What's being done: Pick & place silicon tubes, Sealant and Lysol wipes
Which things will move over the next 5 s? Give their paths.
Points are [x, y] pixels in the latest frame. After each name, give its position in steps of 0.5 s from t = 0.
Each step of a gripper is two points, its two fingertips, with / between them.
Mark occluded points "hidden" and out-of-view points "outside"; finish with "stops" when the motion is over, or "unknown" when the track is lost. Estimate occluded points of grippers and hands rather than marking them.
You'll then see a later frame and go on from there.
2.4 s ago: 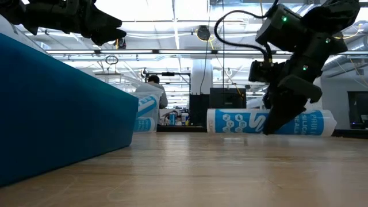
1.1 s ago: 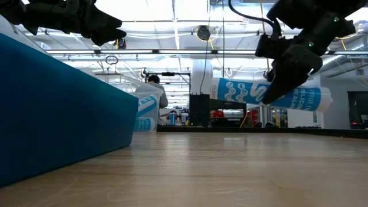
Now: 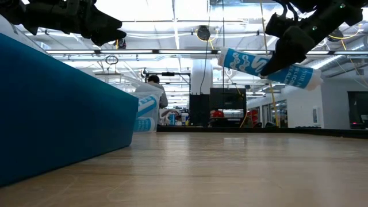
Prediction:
blue and white silicone sealant tube: [270, 68] [263, 66] [258, 61] [254, 55] [249, 49] [240, 46] [229, 43] [210, 42] [190, 44] [190, 45] [190, 47]
robot's left gripper: [127, 35]/[123, 25] [127, 39]/[123, 30] [126, 41]/[123, 32] [126, 41]/[123, 32] [126, 41]/[124, 31] [127, 36]/[125, 27] [134, 38]/[135, 29] [157, 36]/[157, 27] [175, 35]/[175, 28] [193, 33]/[193, 23] [196, 32]/[197, 25]
robot's right gripper: [261, 72]/[261, 74] [257, 71]/[257, 73] [248, 66]/[248, 68] [239, 50]/[240, 54] [239, 48]/[240, 52] [229, 49]/[231, 53] [221, 42]/[222, 46] [201, 43]/[201, 47] [183, 49]/[185, 52] [183, 50]/[184, 53] [183, 53]/[184, 55]

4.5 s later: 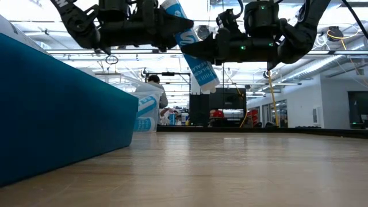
blue and white silicone sealant tube: [190, 45] [190, 47] [178, 48] [131, 36] [117, 67] [115, 70] [115, 74] [118, 94] [120, 100] stops
robot's left gripper: [193, 33]/[193, 23] [196, 32]/[197, 25] [190, 34]/[192, 30] [141, 24]/[147, 26] [124, 51]/[133, 53] [123, 70]/[131, 69] [117, 74]/[130, 73] [116, 66]/[131, 67] [116, 54]/[130, 54] [111, 40]/[117, 34] [96, 41]/[98, 33]
robot's right gripper: [183, 50]/[184, 53] [183, 53]/[184, 55] [183, 54]/[184, 57] [183, 59]/[185, 61] [183, 59]/[185, 62] [184, 59]/[185, 62] [184, 60]/[185, 63] [184, 62]/[185, 64] [184, 63]/[186, 65] [186, 61]/[189, 63] [214, 41]/[214, 45]

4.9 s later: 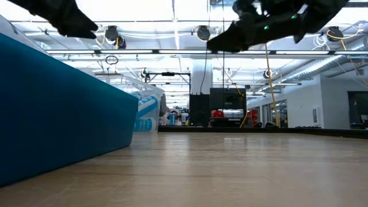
robot's left gripper: [99, 38]/[101, 30] [87, 49]/[88, 40] [89, 56]/[89, 47] [89, 58]/[87, 49] [90, 58]/[84, 48] [97, 60]/[93, 50] [99, 70]/[95, 59] stops
robot's right gripper: [207, 44]/[207, 48] [245, 41]/[245, 45] [263, 49]/[262, 54] [273, 59]/[271, 65] [284, 66]/[277, 72] [282, 71]/[278, 78] [283, 74]/[278, 80] stops

